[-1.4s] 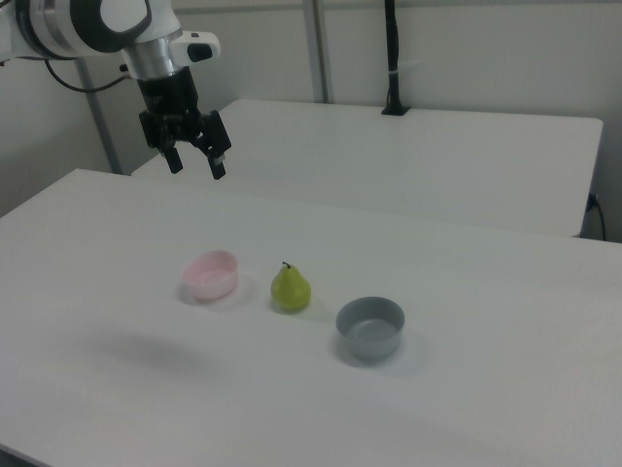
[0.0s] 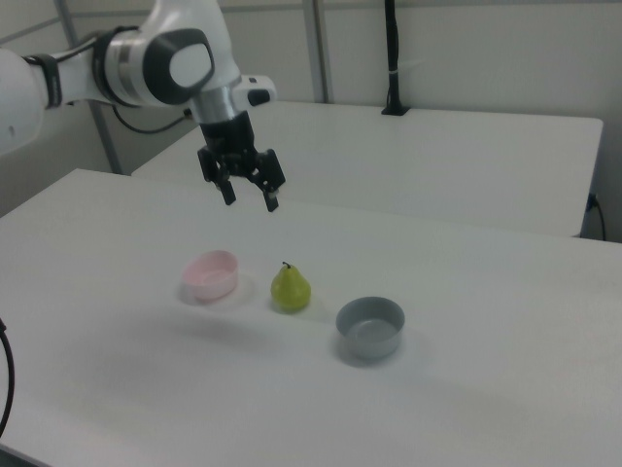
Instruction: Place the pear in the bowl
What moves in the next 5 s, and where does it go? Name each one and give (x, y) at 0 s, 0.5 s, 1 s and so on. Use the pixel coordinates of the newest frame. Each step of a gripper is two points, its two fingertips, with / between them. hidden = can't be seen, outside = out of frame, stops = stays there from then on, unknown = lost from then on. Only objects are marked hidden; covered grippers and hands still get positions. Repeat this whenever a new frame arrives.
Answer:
green pear: (291, 289) (291, 289) (291, 289) (292, 290) (293, 275) (286, 260) (258, 259) (229, 259) (208, 260) (211, 265) (213, 268)
gripper: (273, 208)/(234, 202) (298, 245)/(260, 239) (308, 280)/(271, 273) (310, 291)/(274, 285) (308, 291)/(277, 286) (302, 254)/(271, 250) (251, 236)/(221, 233) (221, 248)/(192, 244) (223, 261)/(193, 259) (226, 263)/(192, 259) (226, 248)/(192, 244)

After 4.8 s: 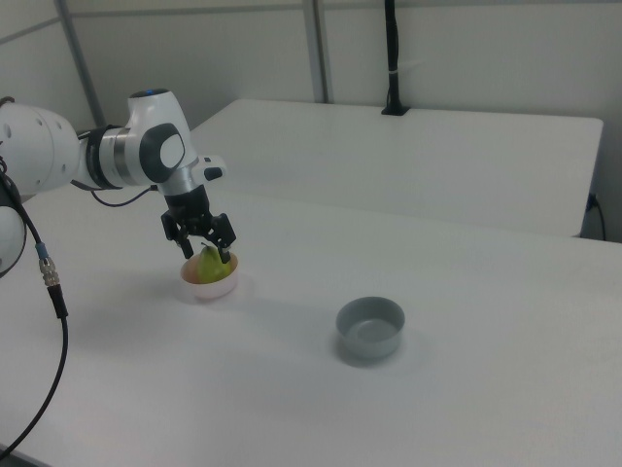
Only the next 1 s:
gripper: (226, 260)/(192, 256) (224, 222)/(190, 219) (232, 192)/(195, 189)

